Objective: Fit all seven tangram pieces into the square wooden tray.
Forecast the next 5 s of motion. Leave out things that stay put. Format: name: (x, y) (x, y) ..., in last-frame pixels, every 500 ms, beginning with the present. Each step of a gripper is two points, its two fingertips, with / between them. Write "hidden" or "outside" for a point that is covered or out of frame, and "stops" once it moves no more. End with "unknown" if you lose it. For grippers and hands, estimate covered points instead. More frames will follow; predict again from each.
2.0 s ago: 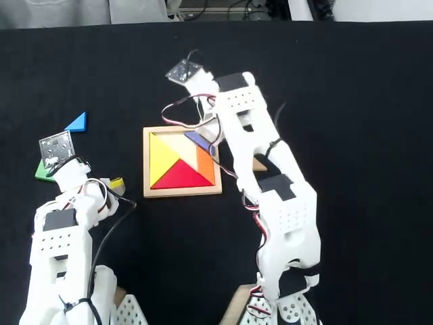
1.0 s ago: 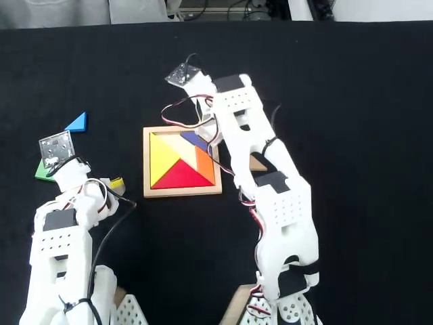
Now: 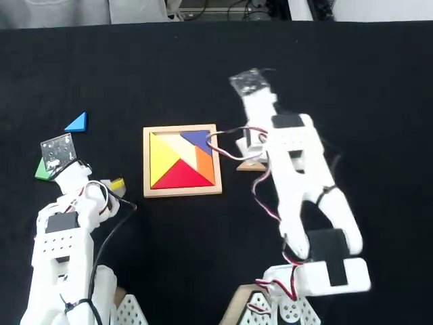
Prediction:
small tan triangle: (252, 165) (252, 165) hidden (251, 164) (251, 162) (249, 159) (242, 159) stops
right gripper: (253, 159)/(264, 155) (240, 169)/(251, 164) (245, 173)/(255, 169) (255, 172)/(266, 168) (267, 162)/(279, 160) (264, 155)/(276, 154) (255, 151)/(267, 149) (242, 156)/(256, 152) (232, 160)/(250, 154) stops

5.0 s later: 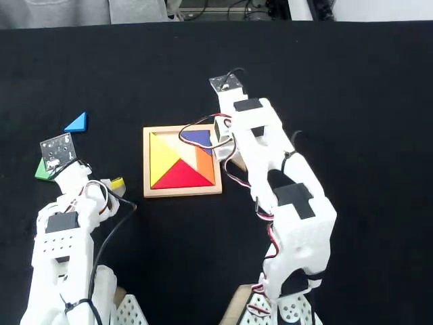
small tan triangle: (239, 159) (239, 159) (239, 159) (239, 159) (239, 158) (233, 155) (200, 161) (197, 161) (194, 161) (191, 160) (190, 157)
right gripper: (229, 160)/(248, 154) (229, 160)/(247, 154) (229, 160)/(246, 155) (231, 160)/(245, 156) (232, 159)/(245, 155) (225, 156)/(238, 152) (192, 162)/(205, 156) (189, 162)/(202, 156) (186, 162)/(199, 156) (184, 161)/(197, 155) (183, 154)/(197, 149)

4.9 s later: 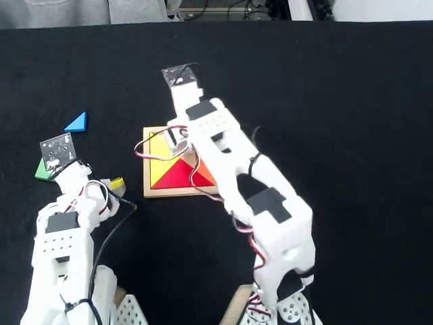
right gripper: (182, 156)/(196, 151) (187, 147)/(201, 142) (184, 148)/(198, 143) (179, 151)/(194, 145) (174, 155)/(188, 149) (173, 156)/(187, 150) (173, 156)/(187, 150) (174, 158)/(188, 152) (176, 158)/(190, 152) (196, 150)/(210, 145) (211, 150)/(225, 146)

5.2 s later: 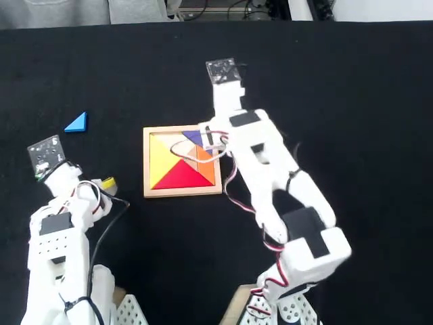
left gripper: (114, 192)/(104, 199) (96, 188)/(84, 196) (82, 181)/(68, 188) (71, 177)/(55, 178) (59, 172)/(42, 168) (64, 169)/(44, 166) (68, 171)/(45, 167) (68, 173)/(44, 167) (68, 173)/(44, 167) (67, 173)/(46, 168) (61, 180)/(42, 174)

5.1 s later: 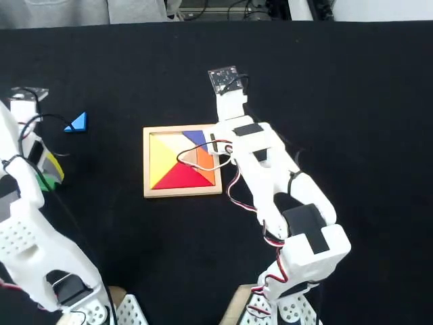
green square: (46, 179) (81, 172) (121, 172) hidden hidden (180, 149) stops
left gripper: (60, 181)/(41, 175) (97, 173)/(76, 168) (155, 169)/(136, 163) (186, 161)/(167, 157) (189, 152)/(170, 149) (189, 149)/(170, 146) (189, 147)/(170, 145) (187, 147)/(168, 144) (179, 144)/(162, 140) (171, 139)/(157, 134) (158, 125)/(142, 123)
right gripper: (219, 157)/(233, 154) (233, 149)/(248, 146) (248, 142)/(263, 141) (254, 139)/(269, 138) stops

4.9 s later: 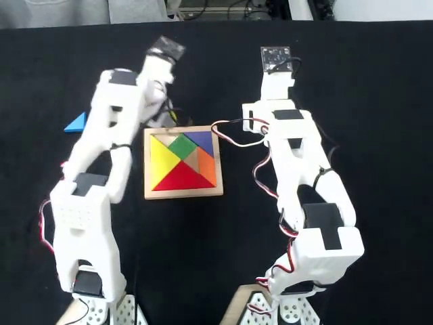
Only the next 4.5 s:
small blue triangle: (78, 125) (78, 125) (78, 125) (78, 125) (78, 125) hidden (86, 137) stops
left gripper: (173, 127)/(158, 125) (97, 116)/(80, 114) (90, 136)/(71, 128) (91, 138)/(72, 129) (93, 141)/(75, 132) (92, 140)/(75, 133) (90, 158)/(75, 143) (88, 160)/(74, 145) (93, 163)/(79, 148) (99, 166)/(83, 151)

